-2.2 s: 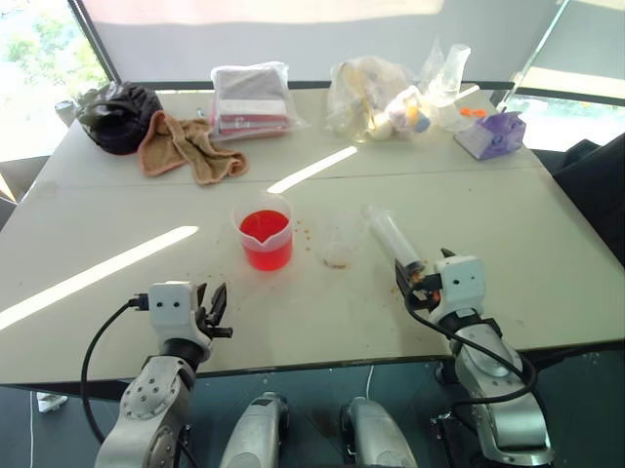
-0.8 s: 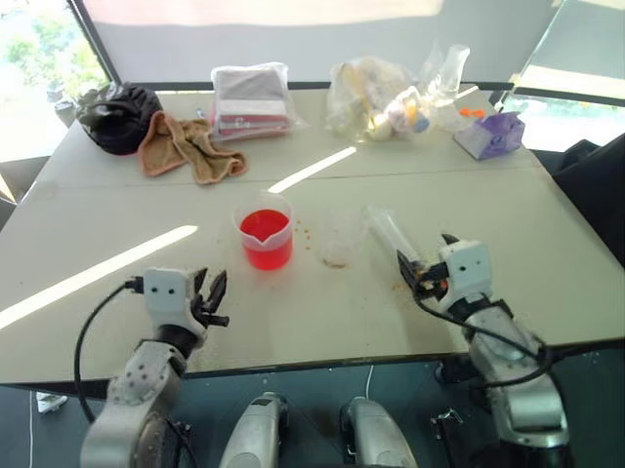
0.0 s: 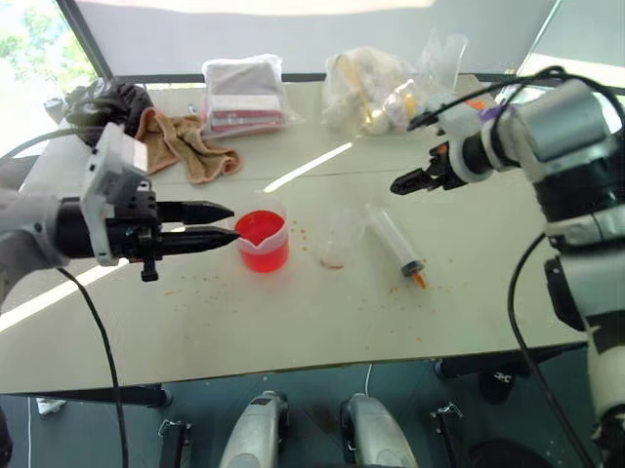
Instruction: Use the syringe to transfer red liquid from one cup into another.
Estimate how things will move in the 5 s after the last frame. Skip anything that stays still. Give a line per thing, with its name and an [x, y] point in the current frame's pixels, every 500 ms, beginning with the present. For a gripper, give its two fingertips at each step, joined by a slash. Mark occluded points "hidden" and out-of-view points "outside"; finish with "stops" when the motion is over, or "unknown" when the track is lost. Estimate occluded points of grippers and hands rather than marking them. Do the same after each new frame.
clear syringe with orange tip: [395, 242] [395, 239] [392, 237] [392, 190] [337, 107] [246, 115] [229, 163] [228, 183] [235, 185] [240, 187] [242, 189]
left gripper: [234, 214]/[240, 235] [240, 201]/[243, 223] [239, 199]/[243, 221] [232, 182]/[237, 204] [209, 143]/[216, 164] [192, 122]/[198, 141] [196, 128]/[203, 146] [211, 146]/[218, 163] [230, 145]/[239, 161] [243, 146]/[250, 158] [246, 147]/[250, 153]
right gripper: [391, 190]/[399, 183] [369, 225]/[383, 214] [366, 237]/[384, 224] [373, 181]/[391, 172] [317, 94]/[342, 87] [221, 116]/[254, 102] [207, 171]/[236, 152] [206, 190]/[233, 171] [213, 191]/[241, 171] [218, 192]/[245, 172] [220, 193]/[247, 175]

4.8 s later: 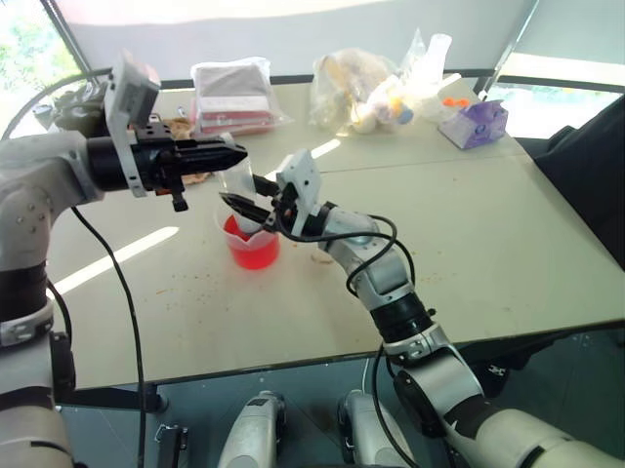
clear syringe with orange tip: [240, 188] [244, 189] [246, 181] [245, 179] [245, 179] [245, 177] [241, 173] [232, 169] [246, 148] [243, 128] [317, 83]
left gripper: [244, 148]/[248, 154] [249, 146]/[253, 152] [252, 129]/[256, 133] [250, 124]/[255, 128] [250, 122]/[255, 127] [250, 120]/[255, 125] [242, 118]/[247, 123] [221, 119]/[226, 125] [200, 128]/[210, 137] [178, 125]/[189, 137] [222, 120]/[233, 132]
right gripper: [219, 193]/[245, 174] [223, 194]/[250, 176] [226, 189]/[253, 172] [226, 192]/[253, 175] [226, 193]/[253, 175] [227, 193]/[253, 175] [224, 189]/[251, 171] [217, 186]/[243, 165] [233, 166]/[258, 146] [227, 145]/[254, 125] [292, 101]/[329, 84]

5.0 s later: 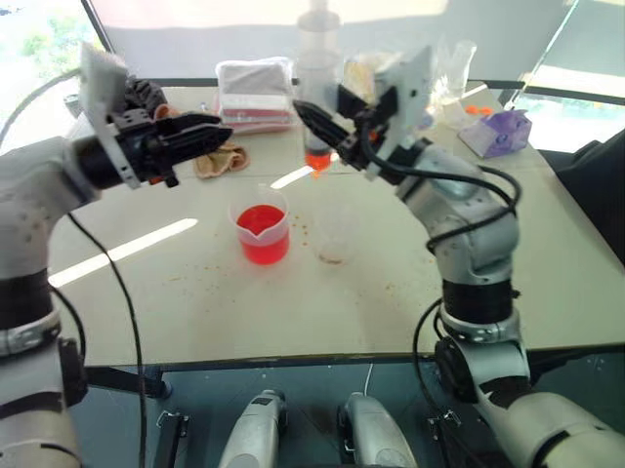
clear syringe with orange tip: [317, 83] [353, 131] [347, 135] [342, 138] [343, 142] [345, 152] [341, 163] [337, 172] [355, 179] [380, 189] [399, 212]
left gripper: [222, 120]/[233, 132] [300, 88]/[310, 99] [326, 67]/[335, 78] [315, 61]/[324, 73] [333, 74]/[339, 89] [341, 83]/[344, 93] [336, 103]/[339, 111] [332, 118]/[336, 125] [316, 140]/[322, 151] [287, 170]/[295, 182] [262, 194]/[270, 209]
right gripper: [292, 101]/[329, 84] [328, 144]/[361, 130] [322, 147]/[355, 134] [318, 150]/[351, 137] [321, 156]/[352, 142] [324, 159]/[354, 146] [320, 165]/[351, 151] [316, 174]/[346, 159] [335, 179]/[363, 166] [362, 189]/[385, 176] [381, 212]/[403, 200]

